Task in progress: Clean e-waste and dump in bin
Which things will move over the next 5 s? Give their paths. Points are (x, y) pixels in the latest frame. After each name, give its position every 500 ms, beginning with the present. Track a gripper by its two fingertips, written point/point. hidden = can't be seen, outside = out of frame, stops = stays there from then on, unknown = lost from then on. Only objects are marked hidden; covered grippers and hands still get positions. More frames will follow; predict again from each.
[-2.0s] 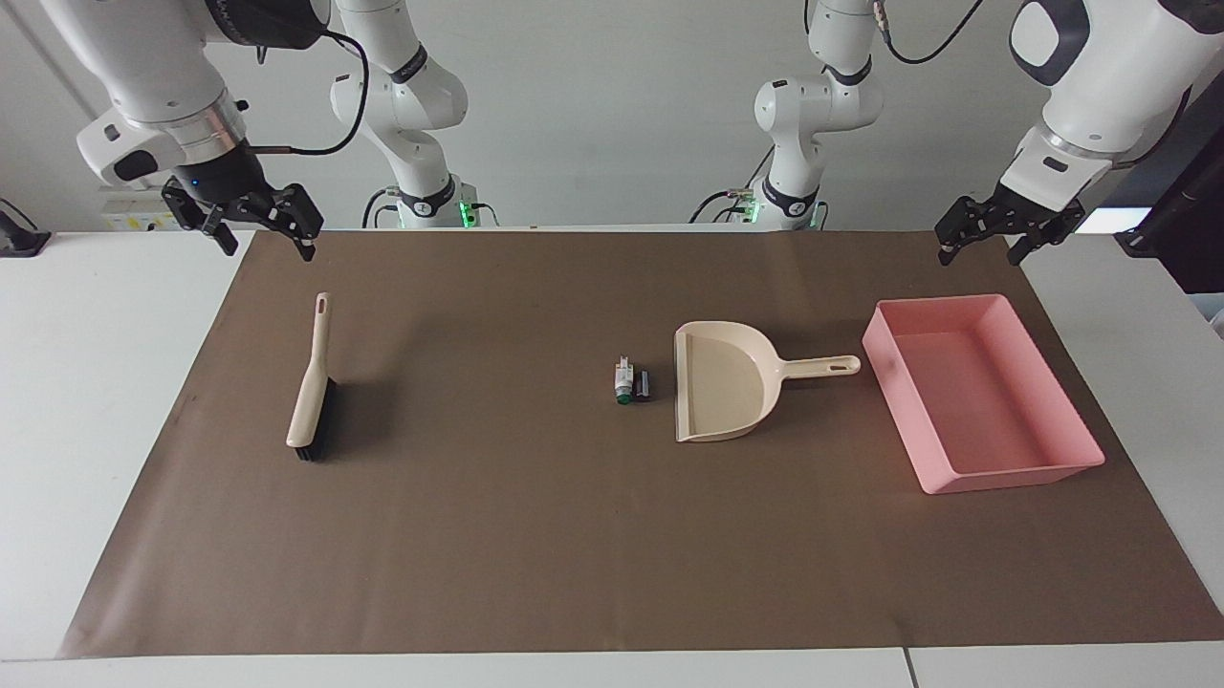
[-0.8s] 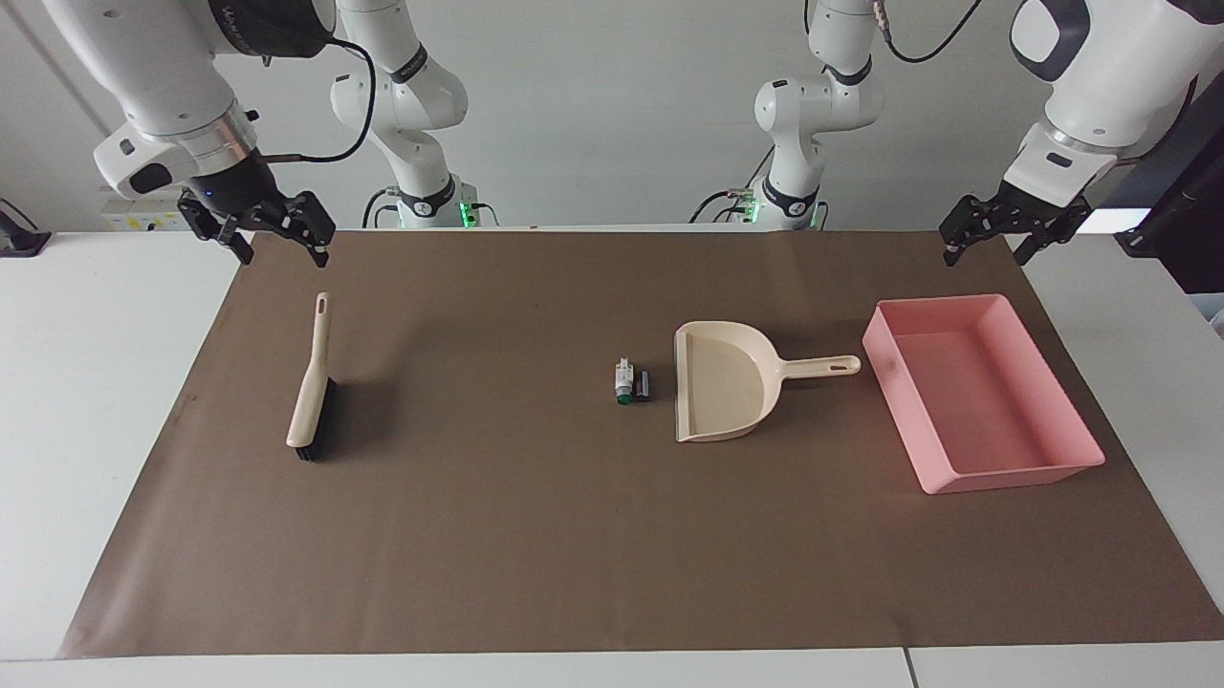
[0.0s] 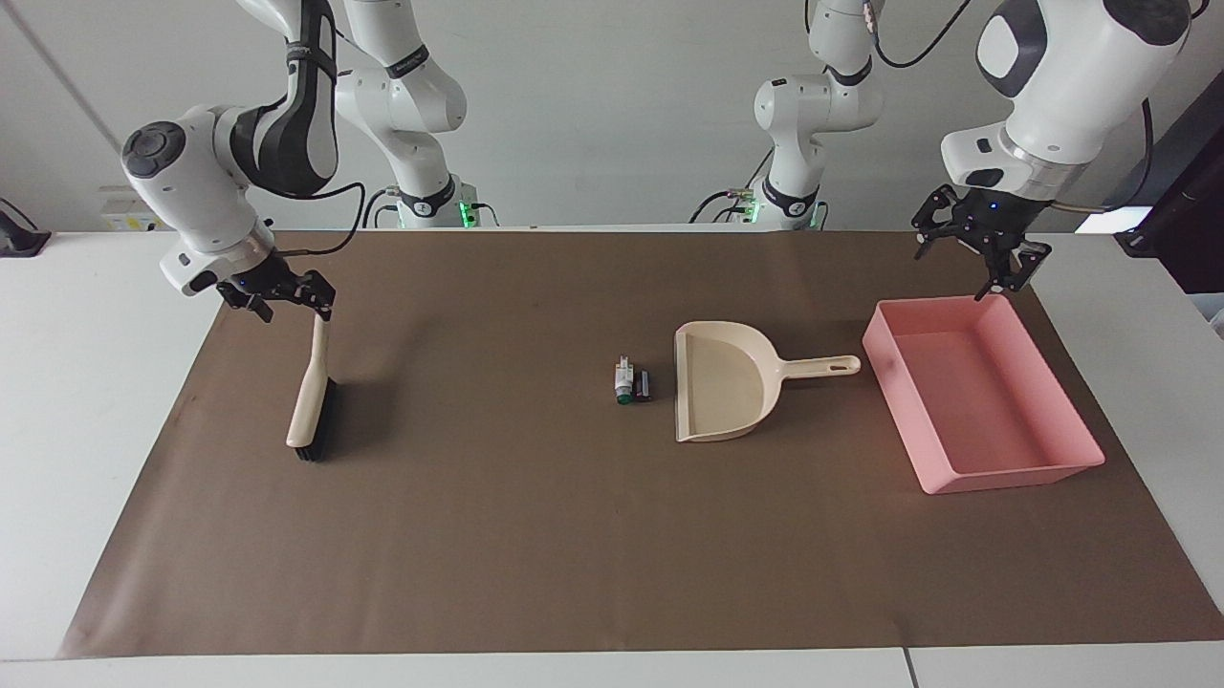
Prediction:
beige hand brush: (314, 390) (314, 390) (314, 390) (314, 390) (314, 388) (327, 378) (419, 359) (522, 346) (574, 353) (626, 358) (677, 356)
white and green push-button switch: (624, 380) (624, 380) (624, 380) (624, 380) (624, 380) (624, 380) (624, 380) (624, 380) (624, 380) (655, 380) (702, 380)
black cylindrical capacitor: (643, 384) (643, 384) (643, 384) (643, 384) (643, 384) (643, 384) (643, 384) (643, 384) (643, 384) (674, 386) (732, 393)
robot's left gripper: (925, 256)/(981, 293) (882, 277)/(910, 324) (836, 311)/(855, 356) (813, 340)/(830, 383) (804, 353)/(820, 393) (808, 368)/(815, 386) (819, 362)/(825, 377) (827, 359)/(832, 375) (805, 373)/(808, 389) (797, 370)/(800, 386) (795, 369)/(798, 385)
robot's right gripper: (271, 318)/(325, 317) (283, 331)/(335, 330) (295, 337)/(344, 335) (303, 340)/(341, 338) (317, 341)/(331, 340) (323, 324)/(338, 323) (420, 305)/(435, 304) (535, 296)/(549, 296) (563, 302)/(576, 302) (618, 314)/(631, 313) (683, 310)/(695, 309)

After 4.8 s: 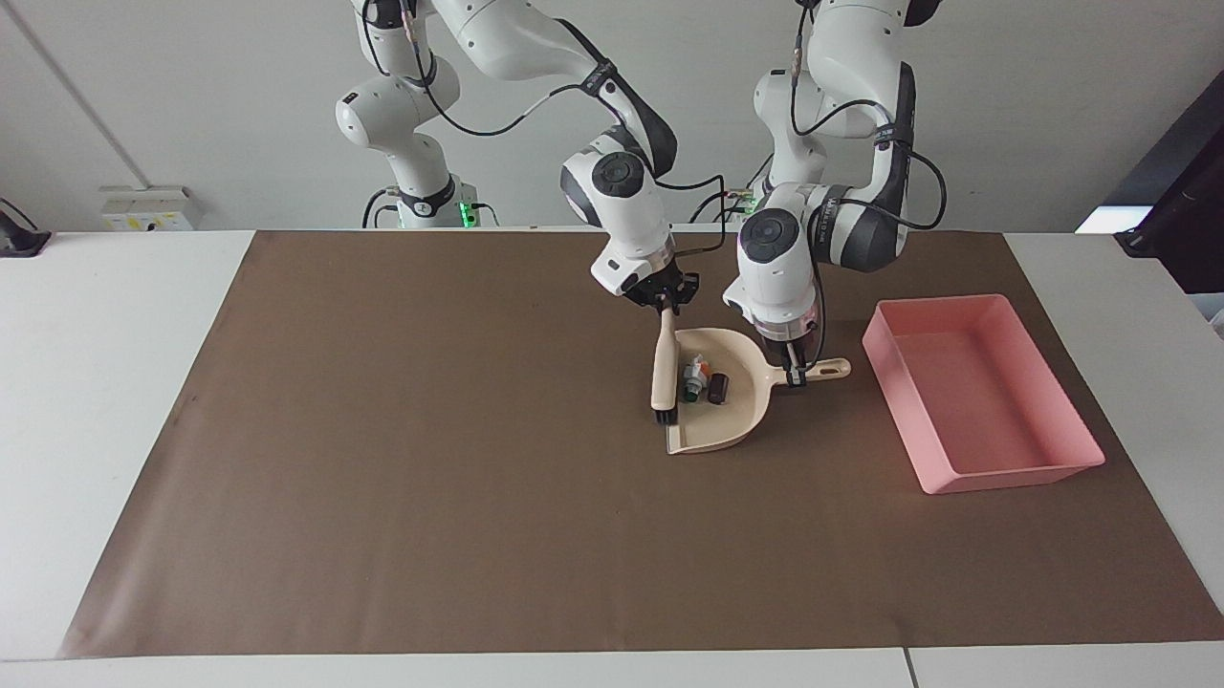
beige hand brush: (665, 359) (681, 351) (613, 320) (438, 334) (367, 369) (325, 394) stops
beige dustpan: (725, 386) (723, 386) (727, 382) (783, 364) (881, 346) (967, 334) (1019, 339) (1050, 348) (1080, 338) (1104, 332) (1115, 338)
white and green push-button switch: (694, 378) (710, 382) (712, 378) (768, 358) (866, 342) (951, 330) (994, 335) (952, 356) (910, 364) stops
black cylindrical capacitor: (717, 388) (746, 397) (750, 395) (810, 379) (909, 363) (996, 350) (1028, 348) (977, 368) (934, 381) stops
robot's left gripper: (796, 369)/(798, 385) (792, 370)/(795, 385) (794, 368)/(798, 384) (856, 349)/(861, 366) (971, 326)/(980, 343) (1061, 314)/(1070, 330) (1118, 312)/(1127, 328) (1148, 311)/(1158, 328) (1187, 282)/(1198, 300) (1208, 264)/(1221, 282) (1203, 266)/(1218, 284)
robot's right gripper: (664, 313)/(677, 312) (682, 301)/(695, 300) (615, 271)/(630, 271) (449, 271)/(465, 272) (335, 316)/(350, 316) (327, 344)/(341, 343) (329, 342)/(343, 341) (329, 345)/(343, 344) (310, 334)/(357, 332) (289, 297)/(350, 304) (233, 255)/(300, 264)

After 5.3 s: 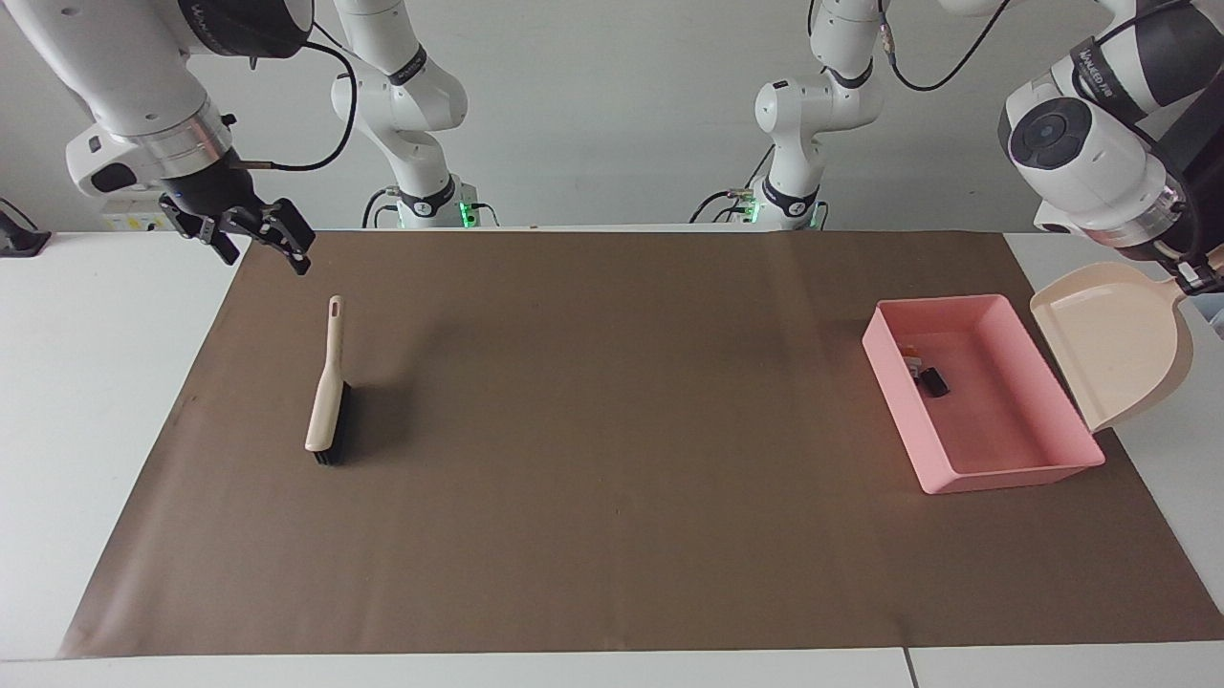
beige dustpan: (1121, 336) (1064, 336) (947, 335) (809, 353) (738, 368) (713, 367) stops
robot's left gripper: (1199, 264)/(1213, 282) (1147, 269)/(1159, 287) (1043, 295)/(1049, 312) (870, 323)/(873, 340) (801, 348)/(804, 363) (776, 352)/(778, 367) (777, 352)/(780, 367) (815, 320)/(838, 355) (867, 305)/(920, 327) (898, 304)/(960, 315) (951, 280)/(1015, 282)

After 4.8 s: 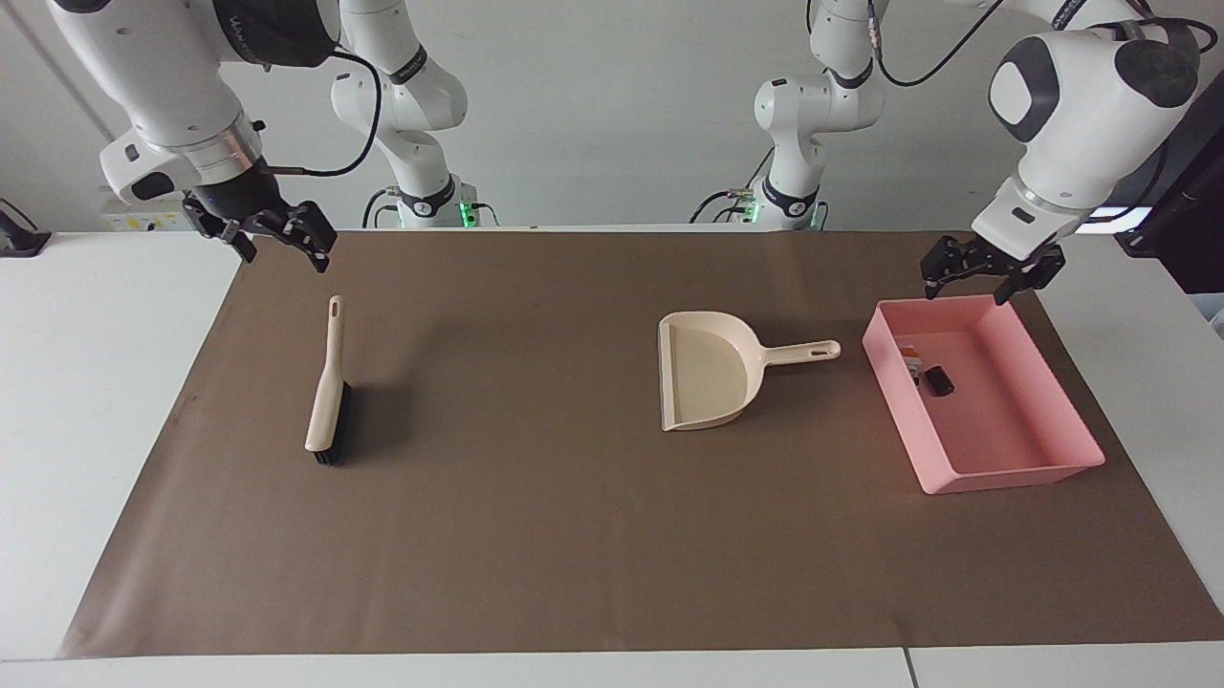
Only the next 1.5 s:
robot's left gripper: (934, 294)/(998, 298) (971, 251)/(1032, 250) (968, 259)/(1028, 254) (965, 265)/(1025, 261)

